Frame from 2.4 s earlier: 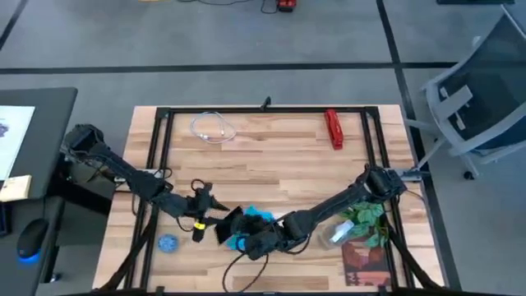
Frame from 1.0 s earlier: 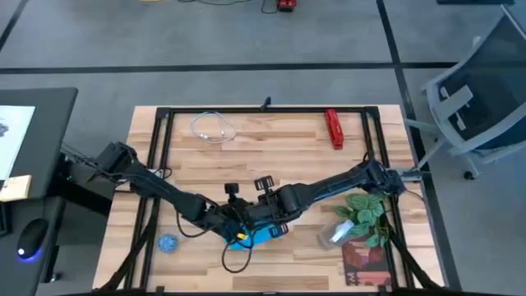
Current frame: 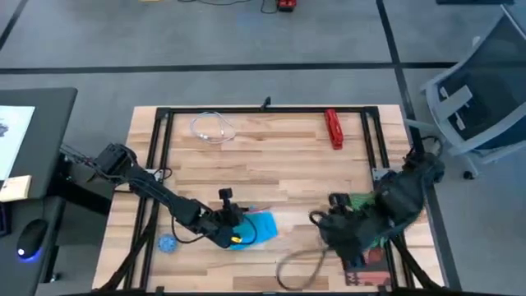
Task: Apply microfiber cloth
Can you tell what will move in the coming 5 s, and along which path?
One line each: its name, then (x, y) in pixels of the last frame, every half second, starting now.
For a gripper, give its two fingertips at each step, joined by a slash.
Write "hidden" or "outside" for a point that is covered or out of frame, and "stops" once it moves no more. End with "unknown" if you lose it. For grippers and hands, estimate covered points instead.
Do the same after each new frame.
clear spray bottle: (334, 234) (334, 234) hidden (327, 241) (318, 248) (313, 249) (311, 247) (311, 247) (311, 246) (309, 250) (310, 258)
right gripper: (326, 219)/(337, 243) (335, 222)/(340, 248) (328, 222)/(335, 246) (323, 227)/(334, 247) (313, 232)/(325, 249) (309, 232)/(322, 248) (309, 229)/(321, 246) (298, 224)/(311, 245) (316, 215)/(325, 239) (311, 228)/(321, 251) (316, 236)/(329, 259)

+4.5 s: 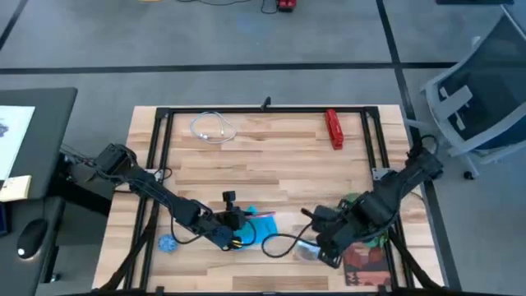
smartphone in pink case: (257, 216) (257, 216) (261, 216) (270, 215) (273, 212) (273, 212) (274, 213) (274, 213) (273, 211) (277, 211) (286, 217)
clear spray bottle: (309, 250) (310, 258) (307, 258) (307, 258) (306, 258) (305, 258) (305, 258) (303, 258) (302, 256) (302, 256) (304, 260)
left gripper: (252, 214)/(251, 219) (252, 214)/(251, 219) (256, 214)/(255, 220) (270, 216)/(273, 221) (273, 215)/(276, 218) (273, 215)/(277, 218) (273, 216)/(276, 220) (273, 217)/(276, 220) (274, 215)/(277, 219) (278, 214)/(281, 217) (286, 221)/(289, 224)
right gripper: (311, 228)/(321, 251) (316, 236)/(329, 259) (343, 253)/(343, 282) (331, 247)/(328, 271) (322, 238)/(321, 265) (321, 242)/(321, 269) (321, 243)/(321, 271) (306, 242)/(307, 270) (298, 236)/(299, 265) (293, 240)/(295, 267) (294, 246)/(296, 271)

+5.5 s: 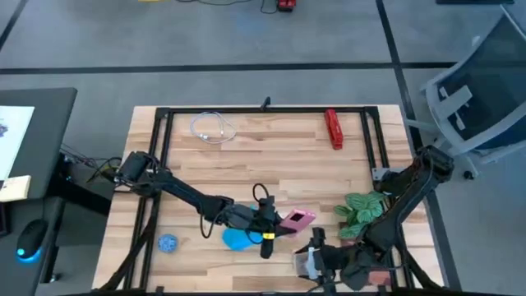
smartphone in pink case: (295, 224) (295, 224) (290, 219) (277, 216) (265, 213) (249, 215) (238, 222) (237, 224) (239, 222) (241, 220) (243, 219)
clear spray bottle: (307, 263) (307, 265) (315, 258) (316, 251) (318, 243) (318, 240) (318, 240) (318, 240) (318, 242) (318, 244) (317, 247)
left gripper: (294, 228)/(298, 231) (293, 228)/(297, 231) (288, 221)/(291, 225) (275, 217)/(278, 222) (261, 213)/(264, 218) (246, 215)/(249, 221) (236, 224)/(238, 228) (235, 227)/(238, 230) (238, 225)/(241, 228) (240, 223)/(242, 227) (242, 221)/(244, 225)
right gripper: (294, 253)/(298, 276) (292, 258)/(297, 275) (315, 244)/(317, 271) (314, 236)/(321, 263) (313, 228)/(325, 255) (293, 192)/(295, 217) (266, 185)/(262, 206) (261, 205)/(259, 224) (264, 217)/(265, 233) (264, 219)/(265, 229) (264, 220)/(265, 225)

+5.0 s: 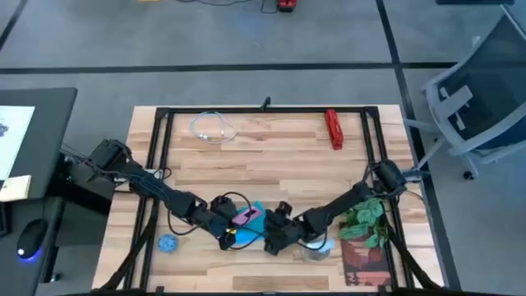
blue microfiber cloth: (251, 224) (252, 224) (255, 225) (253, 225) (255, 224) (257, 224) (253, 227) (247, 224) (255, 221) (266, 208) (261, 205)
clear spray bottle: (317, 247) (320, 253) (325, 264) (324, 264) (325, 264) (327, 264) (326, 263) stops
left gripper: (242, 221)/(244, 225) (243, 219)/(245, 224) (246, 217)/(248, 221) (247, 218)/(249, 222) (248, 218)/(251, 222) (249, 218)/(251, 222) (248, 219)/(250, 223) (247, 219)/(249, 223) (247, 218)/(250, 222) (249, 216)/(253, 220) (250, 214)/(253, 218)
right gripper: (264, 220)/(265, 225) (262, 222)/(262, 227) (259, 225)/(259, 230) (255, 226)/(255, 231) (257, 224)/(257, 229) (260, 223)/(259, 228) (254, 226)/(253, 231) (248, 223)/(247, 228) (257, 219)/(256, 224) (269, 210)/(267, 215) (263, 210)/(261, 215)

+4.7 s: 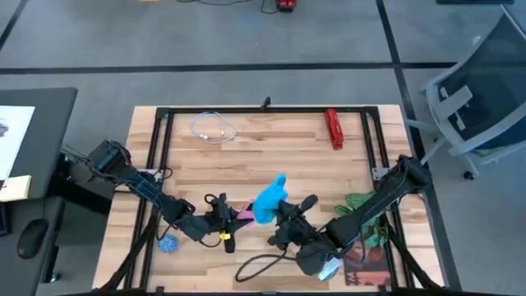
smartphone in pink case: (249, 211) (247, 209) hidden hidden (248, 205) (243, 200) (233, 190) (233, 187) (238, 189) (239, 192) (239, 195)
blue microfiber cloth: (270, 201) (255, 208) (253, 211) (254, 212) (263, 209) (268, 192) (260, 210) (243, 217) (242, 218) (247, 220) (254, 224)
left gripper: (251, 215)/(254, 220) (249, 213)/(252, 217) (249, 214)/(252, 218) (249, 215)/(252, 219) (248, 212)/(251, 215) (245, 204)/(248, 207) (235, 194)/(238, 196) (235, 193)/(238, 195) (238, 196)/(241, 198) (240, 197)/(244, 200) (242, 197)/(245, 200)
right gripper: (273, 206)/(270, 210) (256, 214)/(254, 218) (254, 215)/(253, 219) (256, 216)/(254, 220) (267, 213)/(265, 217) (273, 194)/(271, 199) (263, 208)/(262, 213) (246, 210)/(245, 215) (244, 212)/(243, 217) (250, 216)/(249, 221) (257, 220)/(257, 225)

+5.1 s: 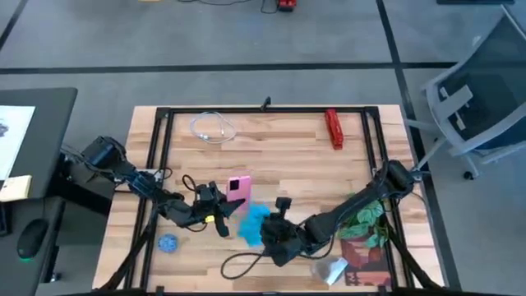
blue microfiber cloth: (255, 224) (263, 226) (269, 221) (267, 222) (268, 223) (265, 221) (261, 214) (256, 206) (252, 206) (250, 208) (249, 211)
right gripper: (259, 221)/(258, 226) (261, 208)/(261, 213) (265, 201)/(265, 206) (270, 197)/(270, 201) (272, 197)/(272, 203) (270, 202)/(269, 207) (265, 204)/(264, 209) (260, 206)/(259, 211) (255, 207)/(254, 212) (250, 207)/(249, 212) (250, 208)/(249, 213)

